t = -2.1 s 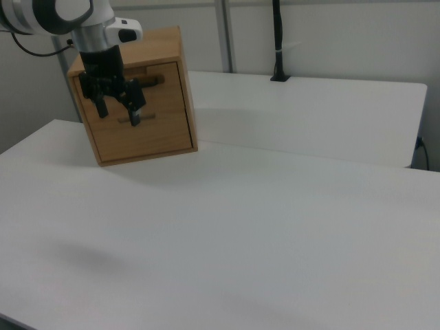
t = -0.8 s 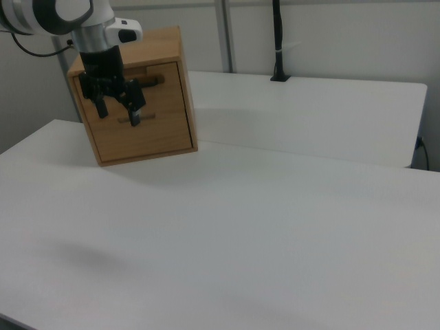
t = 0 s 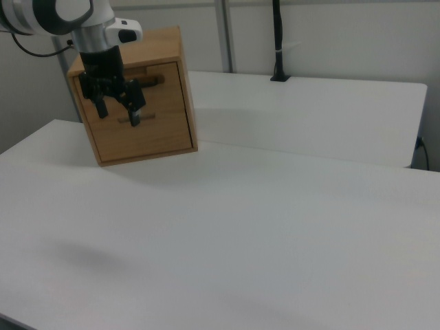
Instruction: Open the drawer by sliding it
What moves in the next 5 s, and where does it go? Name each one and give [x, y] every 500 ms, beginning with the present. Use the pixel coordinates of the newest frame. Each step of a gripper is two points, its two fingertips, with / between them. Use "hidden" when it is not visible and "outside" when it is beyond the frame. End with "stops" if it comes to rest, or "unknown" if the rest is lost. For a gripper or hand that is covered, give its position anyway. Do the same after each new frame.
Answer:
gripper: [136, 124]/[107, 117] [136, 124]/[107, 117] [135, 124]/[106, 117] [127, 110]/[111, 92] [128, 102]/[124, 76] [124, 101]/[120, 77] [131, 98]/[127, 77] [130, 95]/[129, 85] [133, 93]/[132, 85] [134, 100]/[132, 93] [135, 102]/[133, 93]

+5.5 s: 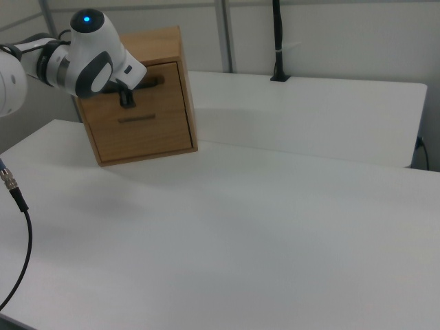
wooden drawer with black handle: [130, 91] [130, 91] [130, 91] [130, 91] [129, 94] [128, 99] [126, 105] [125, 109] stops
gripper: [133, 106]/[130, 91] [135, 97]/[133, 83] [135, 95]/[133, 82] [136, 91]/[135, 87] [135, 93]/[134, 88] [134, 100]/[133, 96] [132, 111]/[131, 107] [132, 119]/[131, 115] [132, 123]/[131, 119] [138, 134]/[134, 114] [135, 117]/[130, 93]

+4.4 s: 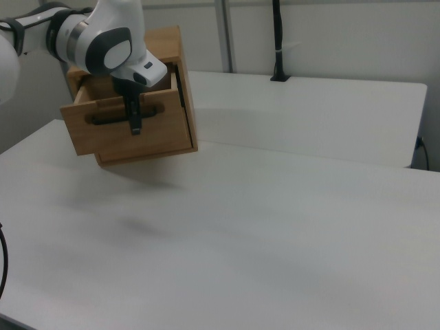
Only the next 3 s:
gripper: [136, 133]/[133, 118] [136, 124]/[131, 100] [134, 112]/[125, 91] [147, 117]/[122, 109] [154, 116]/[126, 111] [148, 116]/[120, 110] [147, 116]/[119, 110]

